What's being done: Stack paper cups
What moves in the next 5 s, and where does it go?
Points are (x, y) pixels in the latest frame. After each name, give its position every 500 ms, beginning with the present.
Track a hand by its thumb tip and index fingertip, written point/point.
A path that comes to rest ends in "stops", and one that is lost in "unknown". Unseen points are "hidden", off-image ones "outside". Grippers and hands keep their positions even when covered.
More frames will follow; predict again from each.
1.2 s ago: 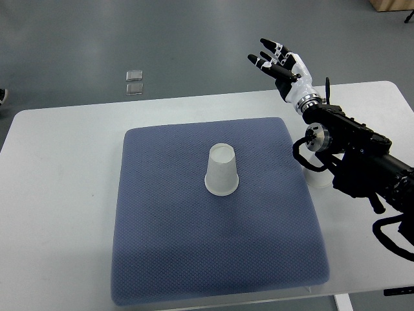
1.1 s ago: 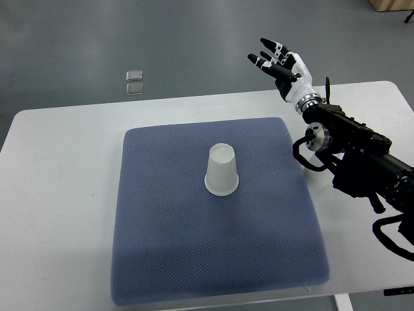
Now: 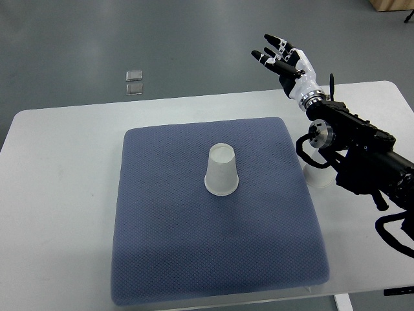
white paper cup: (322, 166) (322, 166) (322, 166) (322, 166) (322, 166) (322, 166) (322, 166) (322, 166) (322, 166) (315, 152) (304, 129)
black and white robot hand: (252, 52)/(265, 36) (265, 47)/(276, 26) (300, 88)/(293, 60) (329, 137)/(305, 115) (335, 156)/(308, 137) (335, 167)/(309, 149) (334, 174)/(309, 158) (331, 178)/(307, 161) (329, 174)/(309, 161) (320, 160)/(301, 148) (310, 137)/(290, 125)

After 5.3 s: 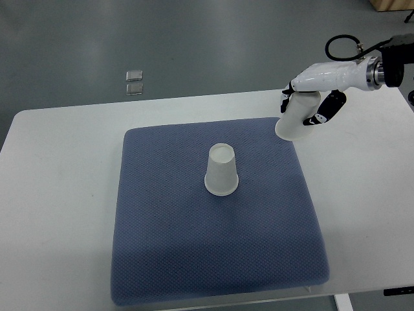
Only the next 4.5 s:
white paper cup: (298, 116) (263, 124) (228, 133) (227, 139) (225, 141) (223, 150) (222, 167) stops
black and white robot hand: (304, 123)/(283, 111) (270, 131)/(247, 121) (236, 139)/(211, 130) (235, 145)/(210, 137) (236, 147)/(209, 139) (239, 148)/(207, 137) (240, 132)/(212, 117) (242, 64)/(233, 34) (265, 47)/(273, 25) (278, 50)/(283, 29)

